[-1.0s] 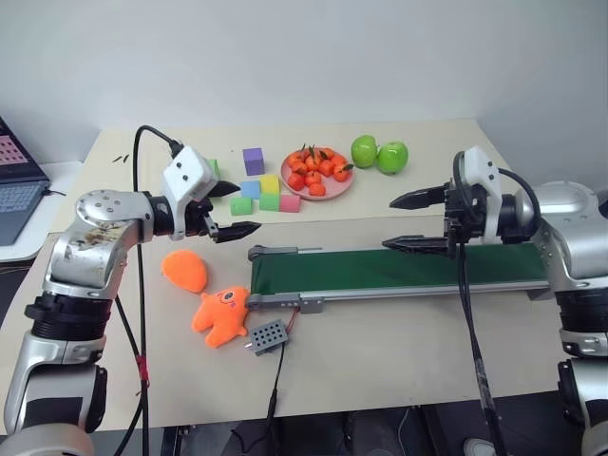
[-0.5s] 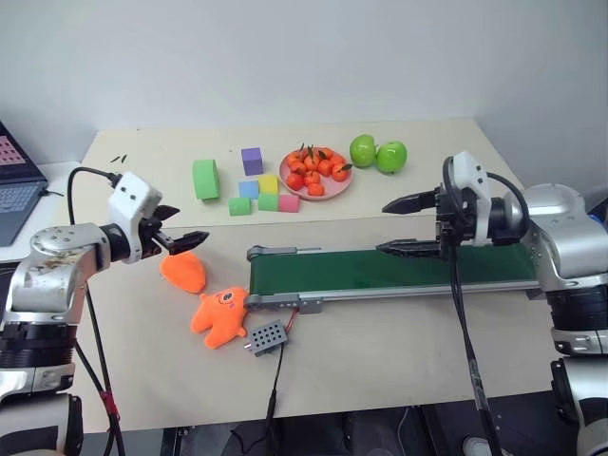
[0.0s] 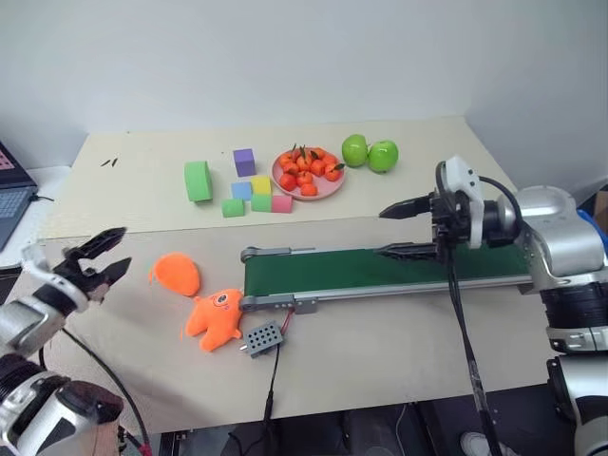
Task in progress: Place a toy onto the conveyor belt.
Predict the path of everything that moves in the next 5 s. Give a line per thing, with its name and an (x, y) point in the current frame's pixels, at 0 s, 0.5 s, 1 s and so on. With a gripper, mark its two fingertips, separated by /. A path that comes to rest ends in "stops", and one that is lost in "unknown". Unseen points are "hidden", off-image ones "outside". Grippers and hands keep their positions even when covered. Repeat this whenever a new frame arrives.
orange carrot plush toy: (177, 274) (180, 273) (189, 269) (197, 265) (222, 258) (248, 251) (277, 251) (284, 258) (311, 261) (361, 259) (416, 256)
left gripper: (126, 229)/(131, 257) (146, 270)/(150, 299) (176, 259)/(175, 291) (200, 254)/(197, 283) (224, 247)/(220, 268) (247, 241)/(243, 254) (275, 241)/(271, 248) (281, 247)/(278, 255) (280, 232)/(277, 260) (274, 220)/(275, 261) (279, 219)/(289, 260)
right gripper: (379, 216)/(373, 251) (375, 213)/(371, 249) (385, 211)/(380, 249) (392, 210)/(387, 249) (392, 213)/(386, 251) (391, 215)/(385, 252) (390, 218)/(386, 254) (397, 221)/(391, 258) (400, 220)/(392, 257) (405, 215)/(397, 252) (411, 207)/(402, 245)

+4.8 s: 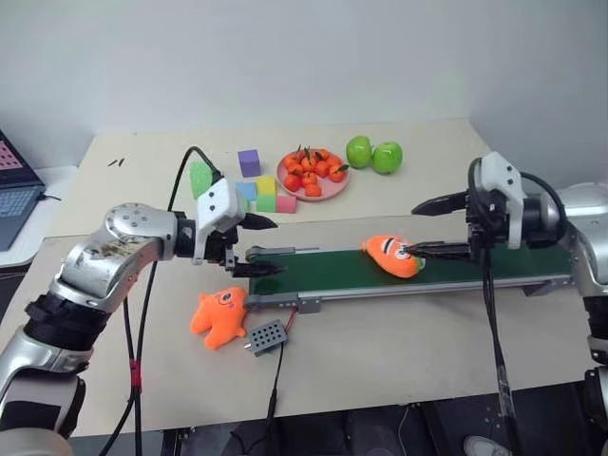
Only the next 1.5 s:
orange carrot plush toy: (393, 256) (451, 256) (499, 253) (547, 250)
left gripper: (277, 226)/(284, 270) (280, 208)/(295, 246) (289, 194)/(305, 232) (298, 180)/(315, 218)
right gripper: (411, 212)/(403, 249) (411, 199)/(401, 238) stops

